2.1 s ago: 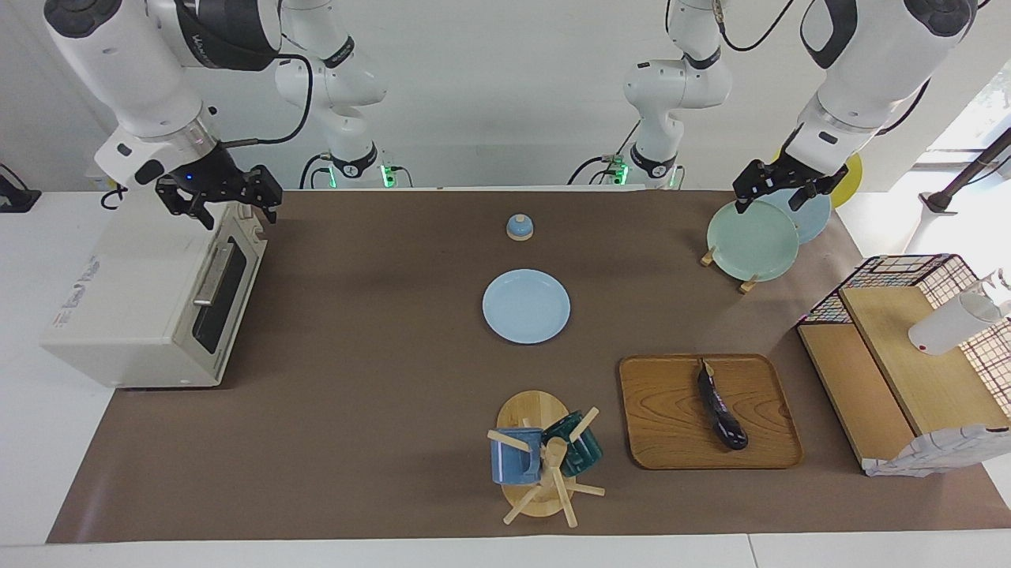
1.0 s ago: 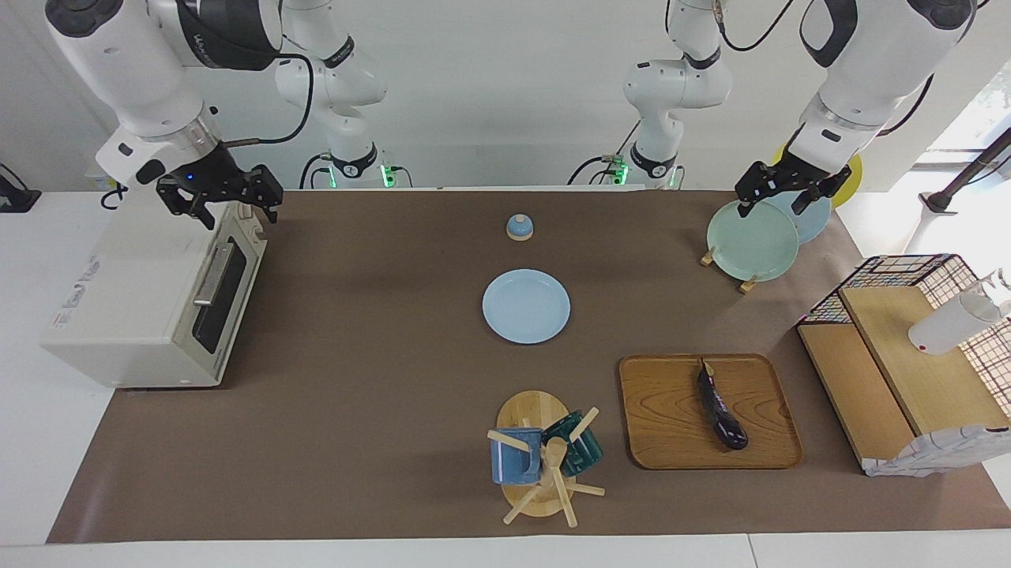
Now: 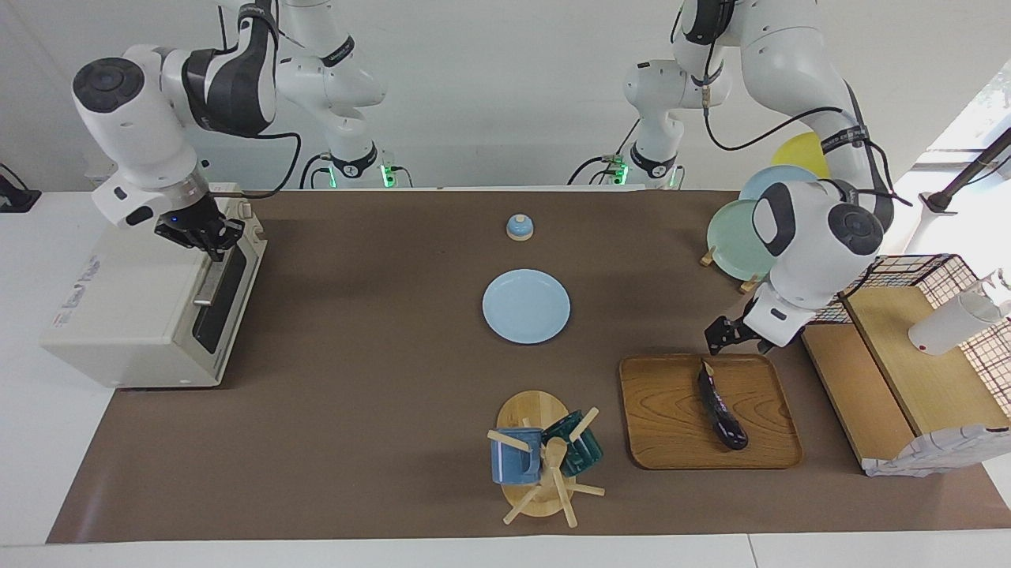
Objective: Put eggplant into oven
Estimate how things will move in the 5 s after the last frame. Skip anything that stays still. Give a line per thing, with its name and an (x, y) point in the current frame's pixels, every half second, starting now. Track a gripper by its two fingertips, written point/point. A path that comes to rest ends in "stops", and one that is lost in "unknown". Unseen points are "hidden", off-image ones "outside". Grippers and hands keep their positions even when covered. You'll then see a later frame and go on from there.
dark purple eggplant: (722, 410) (722, 410) (722, 410) (719, 412) (710, 397) (666, 332) (570, 300) (531, 298) stops
oven door with glass window: (220, 298) (220, 298) (221, 300) (244, 308) (258, 314) (271, 319) stops
robot's left gripper: (717, 353)/(763, 351) (705, 392)/(750, 392) (697, 399)/(740, 399) (700, 400)/(721, 400) (706, 370)/(719, 370) (602, 303)/(615, 302) (517, 284)/(529, 284) (511, 294)/(523, 295) (526, 297)/(554, 297) (630, 288)/(675, 287) (719, 265)/(767, 264)
robot's right gripper: (218, 256)/(219, 256) (212, 265)/(212, 265) (219, 271)/(220, 271) (276, 286)/(276, 286) (315, 312)/(316, 312) (323, 320)/(323, 320) (359, 310)/(359, 310) (372, 304)/(407, 297) (372, 305)/(419, 295) (459, 286)/(504, 277) (545, 293)/(585, 287)

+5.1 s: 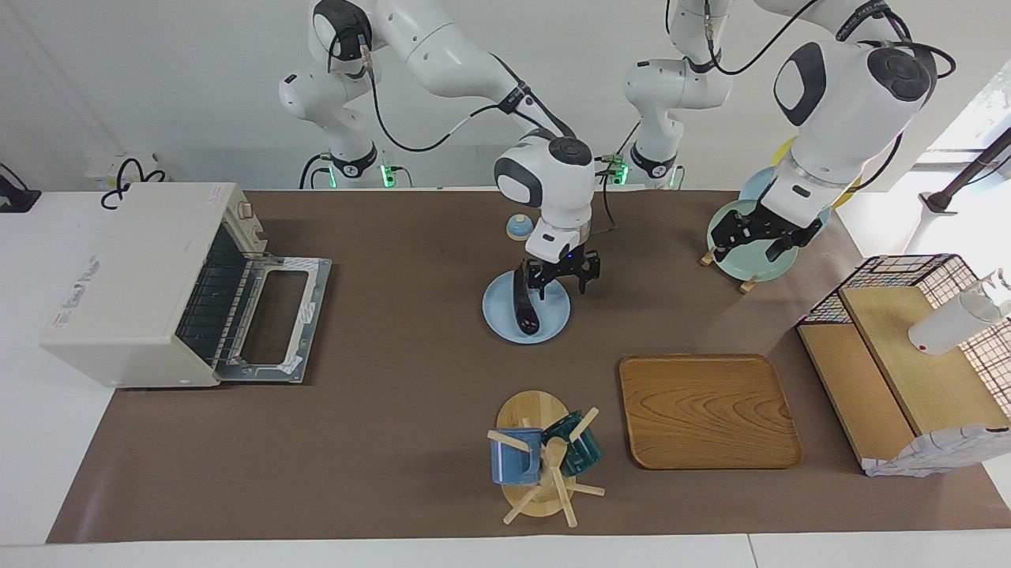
dark purple eggplant: (525, 303) (525, 303) (520, 300) (466, 307) (347, 310) (255, 307) (213, 309) (208, 300) (216, 300) (224, 300) (229, 301)
light blue plate: (526, 306) (526, 306) (522, 302) (476, 309) (361, 310) (266, 305) (222, 307) (212, 301) (216, 302) (221, 303) (226, 303)
robot's left gripper: (722, 259)/(770, 258) (721, 237)/(770, 237) (741, 216)/(793, 215) stops
robot's right gripper: (543, 299)/(581, 293) (542, 301)/(573, 296) (555, 298)/(562, 297) (536, 298)/(538, 298) (400, 305)/(401, 305) (299, 288)/(301, 288) (267, 289)/(268, 289) (253, 289)/(262, 287) (271, 288)/(295, 282) (338, 310)/(339, 310) (337, 319)/(337, 319)

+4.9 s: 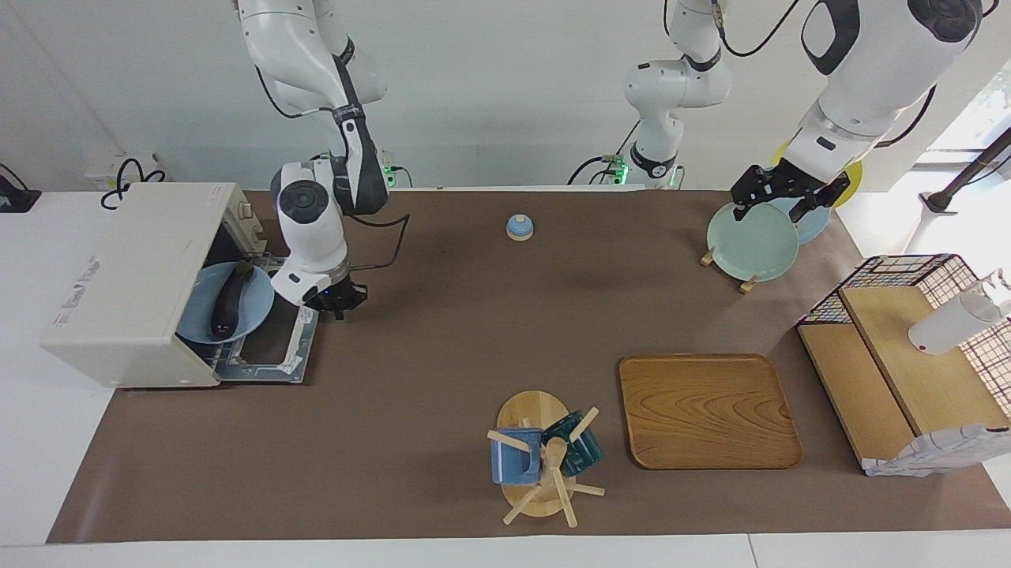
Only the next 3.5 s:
light blue plate: (226, 303) (225, 303) (217, 301) (202, 300) (186, 300) stops
oven door with glass window: (275, 319) (274, 319) (267, 316) (245, 308) (220, 298) stops
robot's right gripper: (337, 319)/(337, 319) (326, 319)/(326, 319) (322, 316)/(322, 316) (261, 289)/(261, 289) (215, 278)/(215, 277) (196, 249)/(228, 242) (197, 224)/(254, 217) (220, 217)/(277, 209)

